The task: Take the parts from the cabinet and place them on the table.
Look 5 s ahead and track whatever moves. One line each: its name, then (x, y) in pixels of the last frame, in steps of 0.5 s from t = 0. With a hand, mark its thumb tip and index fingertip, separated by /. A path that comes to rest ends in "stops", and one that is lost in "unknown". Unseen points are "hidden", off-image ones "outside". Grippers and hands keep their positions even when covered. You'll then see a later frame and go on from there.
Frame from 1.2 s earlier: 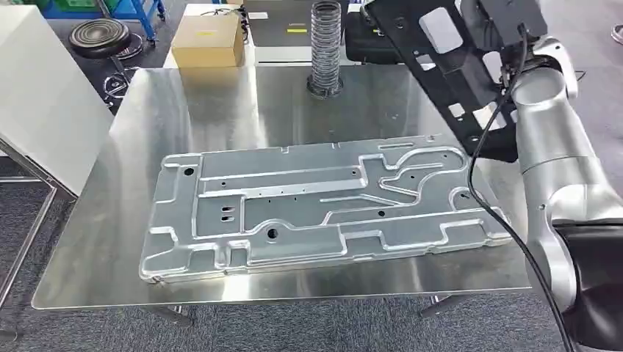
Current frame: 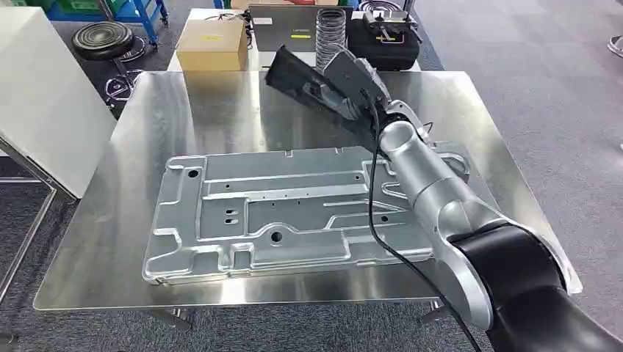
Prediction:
black perforated metal bracket: (339, 110) (320, 154) (331, 162) (335, 160) (331, 148) (325, 129) (336, 108) (322, 82) (320, 64) (320, 48) (317, 33)
right robot hand: (305, 88)/(326, 70) (293, 87)/(316, 62) (359, 54)/(378, 24) (498, 112)/(519, 52) (559, 186)/(574, 112) (555, 224)/(558, 159) (518, 258)/(512, 213) outside outside outside outside

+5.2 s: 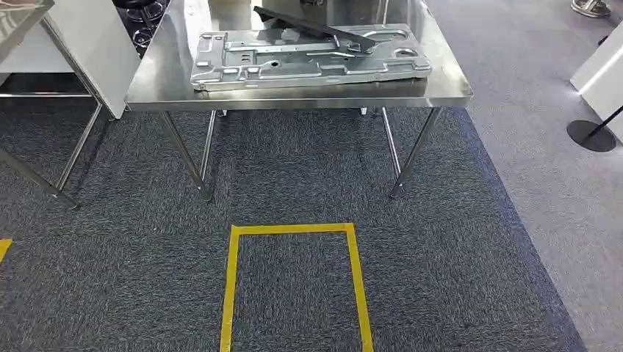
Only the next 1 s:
black perforated metal bracket: (315, 27) (314, 21) (312, 15)

